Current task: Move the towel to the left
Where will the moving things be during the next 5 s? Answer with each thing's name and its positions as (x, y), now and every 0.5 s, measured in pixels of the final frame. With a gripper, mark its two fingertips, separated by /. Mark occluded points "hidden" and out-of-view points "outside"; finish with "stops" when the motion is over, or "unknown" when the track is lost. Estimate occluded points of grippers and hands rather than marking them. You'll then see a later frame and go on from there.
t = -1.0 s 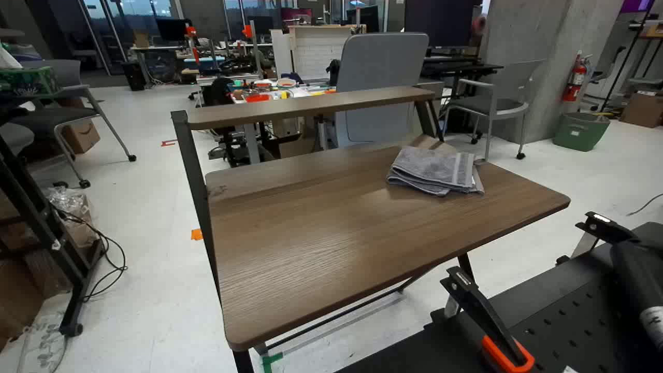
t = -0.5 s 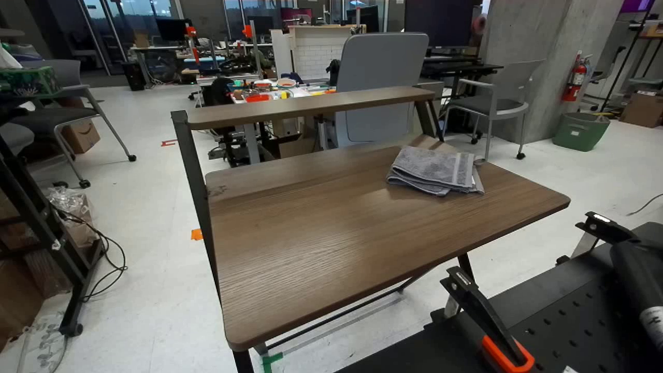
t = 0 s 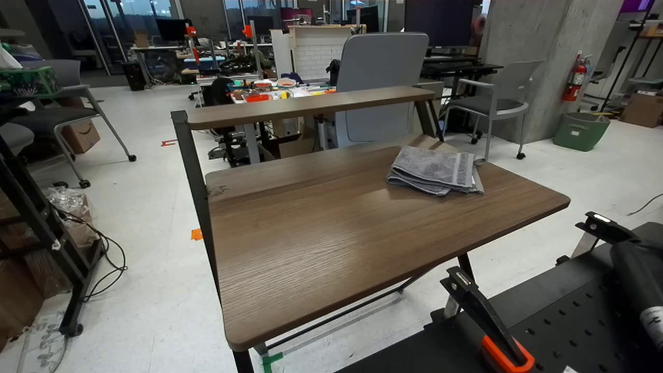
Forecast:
folded gray towel: (435, 171) (435, 171) (435, 171) (435, 171) (435, 171) (435, 171) (435, 171) (435, 171) (435, 171) (429, 173) (404, 182)
gripper: outside outside outside (498, 12)/(426, 13) (479, 71)/(426, 66) (481, 102)/(439, 95) (490, 128)/(451, 122) (483, 162)/(447, 153) (467, 176)/(435, 165) (452, 182)/(421, 171) (435, 190)/(403, 179)

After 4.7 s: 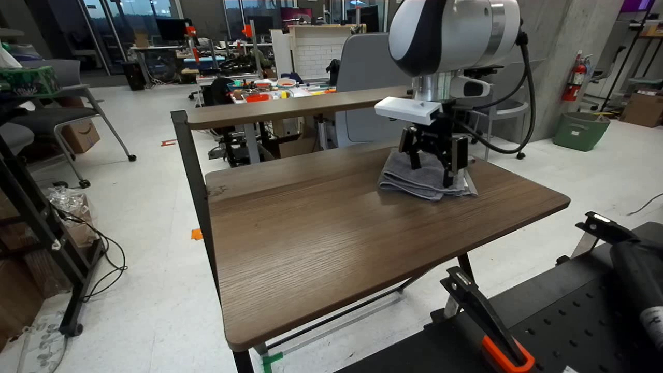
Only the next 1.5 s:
folded gray towel: (427, 174) (393, 187) (359, 199) (324, 209)
gripper: (447, 186)/(416, 175) (426, 193)/(392, 182) (385, 209)/(347, 200) (354, 222)/(312, 215)

